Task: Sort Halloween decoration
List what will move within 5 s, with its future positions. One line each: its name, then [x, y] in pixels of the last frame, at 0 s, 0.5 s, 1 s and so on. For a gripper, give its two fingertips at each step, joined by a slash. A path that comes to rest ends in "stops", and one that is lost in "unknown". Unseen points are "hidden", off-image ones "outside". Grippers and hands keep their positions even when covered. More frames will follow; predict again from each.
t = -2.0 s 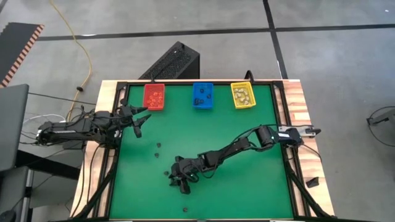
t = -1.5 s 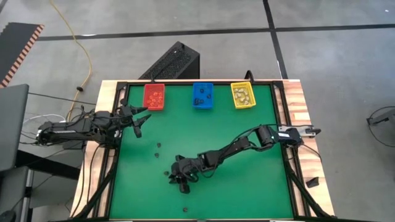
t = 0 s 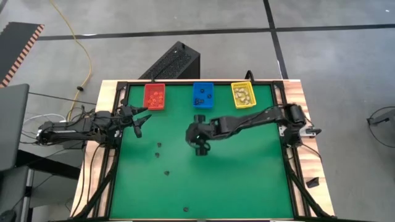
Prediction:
small black decoration: [193, 139] [212, 113] [208, 96] [206, 94] [201, 101] stops
robot's right gripper: [190, 141]/[190, 136] [209, 115]/[211, 111] [205, 95]/[207, 93] [202, 94]/[207, 90] [192, 114]/[194, 109] [177, 149]/[178, 142] [161, 169]/[161, 161] [160, 179]/[159, 169] [164, 181]/[163, 171] [165, 178]/[165, 172] [165, 174]/[165, 173]

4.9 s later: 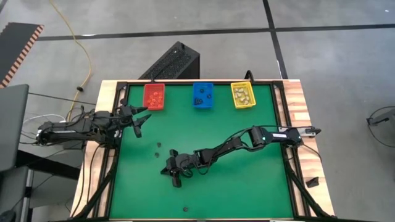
small black decoration: [165, 173] [165, 173] [170, 171] [173, 169] [175, 168] [176, 165] [176, 163] [182, 149] [194, 117] [201, 102] [204, 96]
robot's right gripper: [165, 174]/[165, 173] [163, 173]/[163, 170] [166, 174]/[166, 165] [175, 172]/[175, 162] [177, 168]/[178, 161] [177, 164]/[178, 161] [174, 163]/[174, 159] [180, 152]/[180, 149] [191, 118]/[193, 114] [200, 99]/[202, 96] [199, 99]/[204, 94]

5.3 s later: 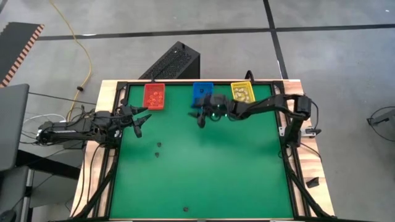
robot's right gripper: [189, 112]/[191, 105] [179, 135]/[180, 126] [161, 141]/[162, 132] [153, 145]/[155, 136] [155, 145]/[156, 136] [156, 145]/[158, 136] [156, 143]/[158, 134] [154, 142]/[156, 133] [153, 142]/[155, 133] [153, 143]/[155, 134] [153, 145]/[153, 136]

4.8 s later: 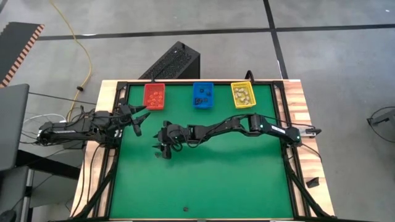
small black decoration: [159, 145] [159, 145] [159, 144] [159, 143] [159, 142] [160, 140] [160, 139] [184, 115] [199, 100] stops
robot's right gripper: [153, 145]/[154, 136] [155, 146]/[155, 137] [155, 146]/[155, 138] [156, 146]/[157, 137] [158, 144]/[159, 137] [159, 141]/[160, 138] [158, 140]/[159, 136] [176, 114]/[178, 111] [196, 99]/[199, 96] [200, 98]/[204, 95] [192, 103]/[195, 97]

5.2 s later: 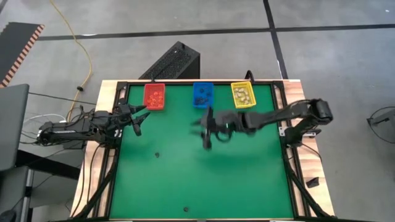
small black decoration: [157, 155] [157, 155] [157, 155] [157, 155] [156, 154] [156, 153] hidden hidden [218, 84] [213, 88] [207, 91]
robot's right gripper: [190, 128]/[191, 121] [168, 162]/[169, 154] [152, 162]/[153, 150] [154, 158]/[155, 148] [156, 158]/[157, 150] [155, 155]/[156, 152] [159, 140]/[160, 136] [179, 110]/[180, 107] [213, 86]/[215, 82] [209, 89]/[211, 86] [206, 92]/[208, 91]

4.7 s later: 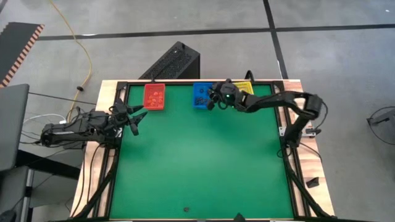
robot's right gripper: [207, 90]/[209, 87] [202, 91]/[206, 88] [193, 96]/[197, 91] [188, 127]/[189, 118] [187, 157]/[187, 148] [183, 184]/[181, 175] [189, 206]/[185, 196] [186, 201]/[183, 191] [183, 203]/[180, 193] [182, 212]/[178, 202] [183, 215]/[179, 204]

